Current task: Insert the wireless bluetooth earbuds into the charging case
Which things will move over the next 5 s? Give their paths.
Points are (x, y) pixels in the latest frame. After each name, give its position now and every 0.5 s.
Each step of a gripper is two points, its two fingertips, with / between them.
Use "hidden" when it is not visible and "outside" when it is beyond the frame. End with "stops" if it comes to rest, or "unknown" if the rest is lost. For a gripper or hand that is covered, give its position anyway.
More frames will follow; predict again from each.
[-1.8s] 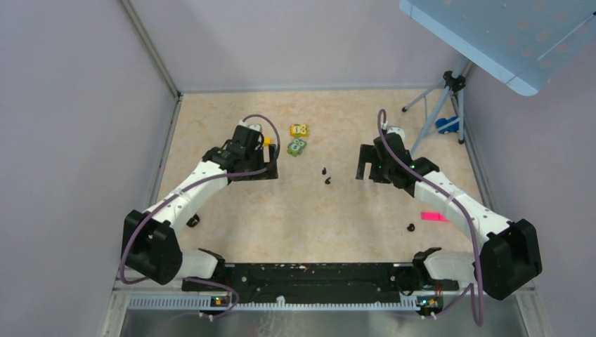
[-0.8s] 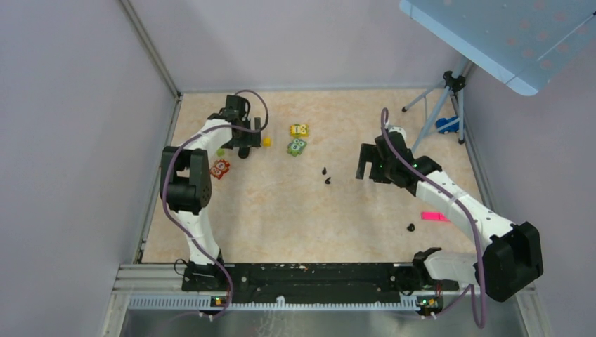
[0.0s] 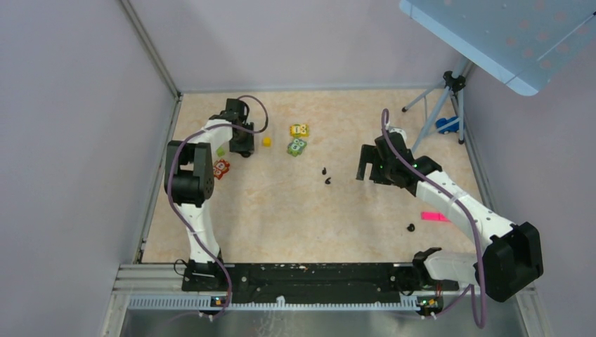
black earbud charging case: (245, 151) (259, 162) (293, 190) (302, 192) (304, 190) (304, 189) (304, 188) (314, 181) (321, 174) (319, 165) (318, 165)
robot's left gripper: (242, 153)/(252, 152) (253, 164)/(262, 163) (295, 197)/(302, 197) (303, 195)/(309, 195) (301, 191)/(308, 193) (301, 191)/(309, 193) (302, 190)/(309, 192) (295, 178)/(314, 184) (292, 170)/(309, 174) (297, 167)/(305, 168) (310, 168)/(313, 168)
robot's right gripper: (359, 174)/(385, 178) (356, 173)/(382, 177) (344, 168)/(368, 174) (325, 176)/(341, 186) (307, 174)/(317, 184) (304, 178)/(311, 185) (303, 185)/(306, 188) (306, 187)/(308, 189) (322, 170)/(324, 171) (321, 164)/(321, 163) (320, 162)/(319, 162)

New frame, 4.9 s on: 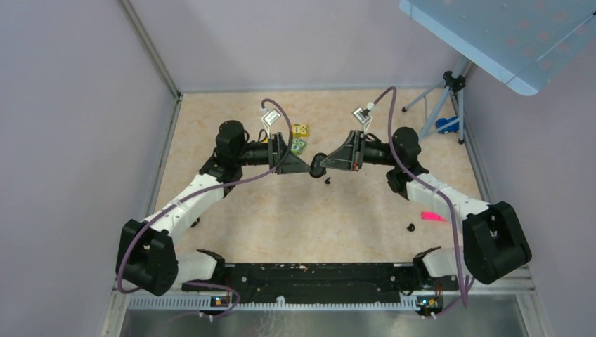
black earbud charging case: (318, 165) (318, 164) (318, 164) (317, 162) (315, 159) (311, 155) (310, 156) (310, 155) (310, 155) (311, 159) (314, 165)
robot's left gripper: (308, 167)/(311, 168) (313, 167)/(315, 167) (318, 167)/(319, 166) (317, 163)/(318, 162) (315, 160)/(315, 159) (311, 155)/(311, 154) stops

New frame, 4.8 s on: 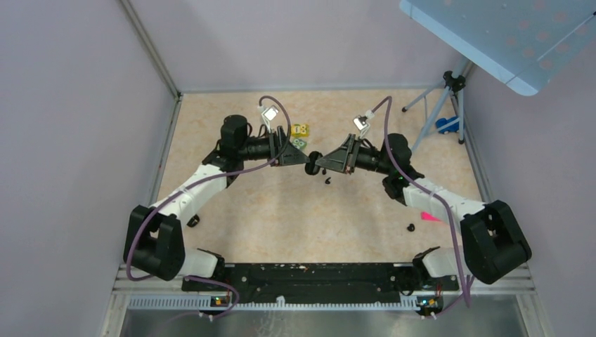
black earbud charging case: (313, 163) (316, 168) (333, 175) (326, 183) (319, 190) (312, 198) (314, 205) (316, 209) (320, 210) stops
robot's left gripper: (303, 160)/(309, 158) (300, 160)/(307, 159) (296, 167)/(307, 168) (300, 175)/(313, 177) (284, 176)/(300, 176) (280, 181)/(295, 180) (281, 183)/(295, 182) (281, 183)/(296, 182) (283, 186)/(298, 184) (303, 190)/(319, 195) (313, 191)/(331, 197)
robot's right gripper: (315, 162)/(316, 163) (318, 167)/(319, 168) (334, 173)/(337, 175) (339, 180)/(344, 180) (320, 198)/(324, 198) (311, 198)/(314, 198) (313, 204)/(316, 205) (314, 207)/(318, 208) (316, 209)/(324, 209) (343, 191)/(354, 192) (365, 188)/(378, 193)

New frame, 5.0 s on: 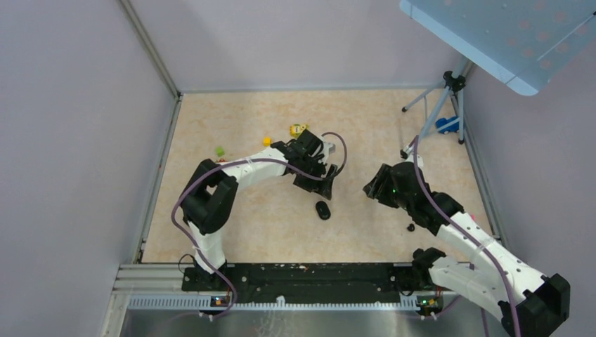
black earbud charging case: (322, 209) (322, 209) (322, 209) (322, 209) (318, 217) (316, 219) (316, 220) (313, 220) (309, 220) (309, 220) hidden
robot's left gripper: (312, 191)/(330, 198) (296, 193)/(316, 199) (290, 202)/(311, 208) (313, 180)/(333, 187) (299, 197)/(318, 207) (284, 207)/(305, 215) (269, 211)/(291, 212) (275, 207)/(296, 207) (266, 202)/(287, 198) (261, 206)/(282, 199) (261, 204)/(282, 197)
robot's right gripper: (366, 188)/(378, 192) (361, 187)/(373, 192) (345, 201)/(355, 205) (353, 204)/(364, 207) (363, 180)/(376, 182) (347, 197)/(359, 200) (323, 220)/(333, 225) (310, 208)/(322, 218) (299, 208)/(316, 213) (304, 224)/(323, 221) (309, 222)/(320, 220)

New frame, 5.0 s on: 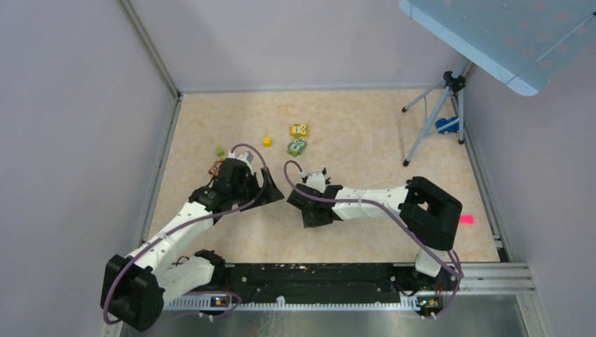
black earbud charging case: hidden hidden (311, 210) (310, 209) (308, 209) (310, 203) (311, 198) (312, 193) stops
robot's left gripper: (261, 203)/(283, 196) (289, 202)/(301, 198) (297, 201)/(305, 196) (300, 208)/(308, 203) (304, 210)/(310, 206) (308, 203)/(310, 202) (311, 195)/(313, 195) (311, 188)/(311, 187) stops
robot's right gripper: (309, 222)/(320, 220) (313, 220)/(322, 218) (308, 216)/(317, 214) (307, 216)/(317, 214) (304, 215)/(314, 212) (302, 214)/(321, 210) (317, 198)/(332, 196) (311, 197)/(318, 194) (311, 197)/(314, 196) (312, 195)/(312, 195) (315, 194)/(315, 194)

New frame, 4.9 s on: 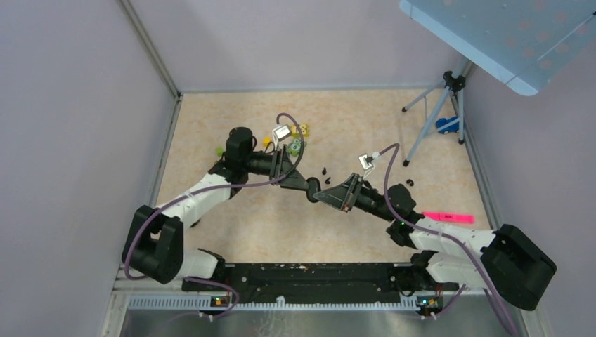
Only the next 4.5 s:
robot's left gripper: (308, 187)/(309, 185) (300, 186)/(306, 187) (296, 192)/(305, 192) (305, 187)/(308, 186) (312, 190)/(313, 189) (314, 190)/(315, 189) (314, 190)/(314, 188) (313, 192)/(313, 191) (310, 196)/(311, 195) (308, 197)/(310, 197)
robot's right gripper: (314, 193)/(314, 193) (320, 195)/(320, 195) (317, 196)/(318, 196) (314, 195)/(315, 196) (314, 195)/(315, 195) (314, 193)/(314, 194) (315, 193)/(314, 194) (317, 196)/(316, 201) (319, 197)/(318, 200) (320, 189)/(326, 190)

